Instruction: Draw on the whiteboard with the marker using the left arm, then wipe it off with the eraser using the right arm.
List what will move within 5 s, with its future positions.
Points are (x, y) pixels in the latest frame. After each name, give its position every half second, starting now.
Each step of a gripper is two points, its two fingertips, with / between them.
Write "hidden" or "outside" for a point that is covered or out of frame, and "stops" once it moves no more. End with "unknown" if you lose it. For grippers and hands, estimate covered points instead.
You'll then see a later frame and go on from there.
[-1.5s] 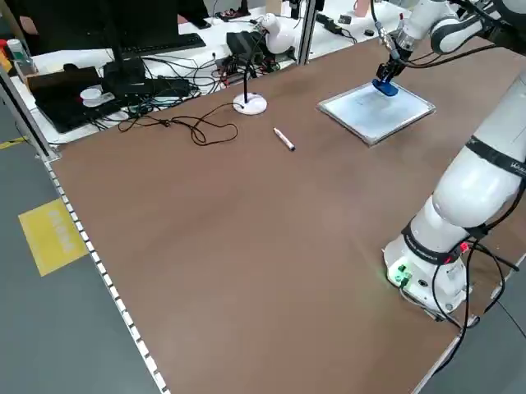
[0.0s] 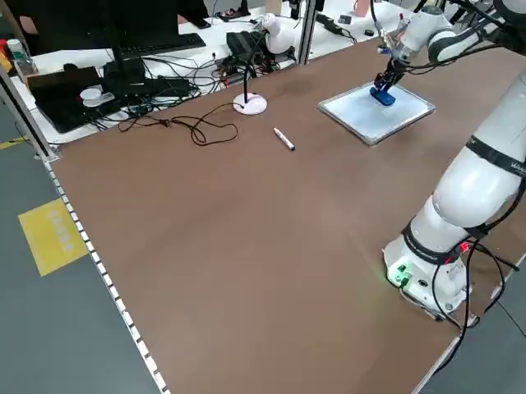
blue eraser: (382, 96) (378, 100) (371, 102) (367, 104) (366, 108) (364, 112) (374, 87) (392, 62) (416, 48) (432, 44) (448, 39)
robot gripper: (377, 94)/(383, 91) (374, 98)/(380, 95) (367, 99)/(373, 96) (363, 101)/(369, 98) (361, 105)/(368, 102) (360, 108)/(367, 106) (370, 84)/(376, 82) (387, 59)/(393, 58) (410, 45)/(416, 43) (426, 41)/(432, 39) (441, 38)/(447, 35)

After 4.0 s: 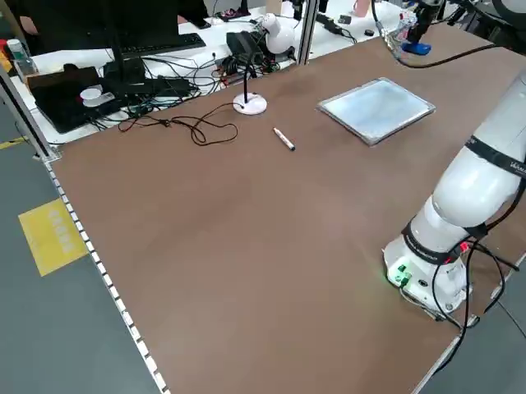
blue eraser: (416, 48) (432, 44) (448, 39) (449, 47) (447, 57) (445, 61) (443, 64) stops
robot gripper: (410, 45)/(416, 43) (426, 41)/(432, 39) (441, 38)/(447, 35) (443, 46)/(449, 43) (441, 57)/(446, 53) (439, 59)/(445, 56) (438, 61)/(444, 58) (435, 58)/(444, 55) (431, 48)/(443, 44) (427, 39)/(442, 34) outside

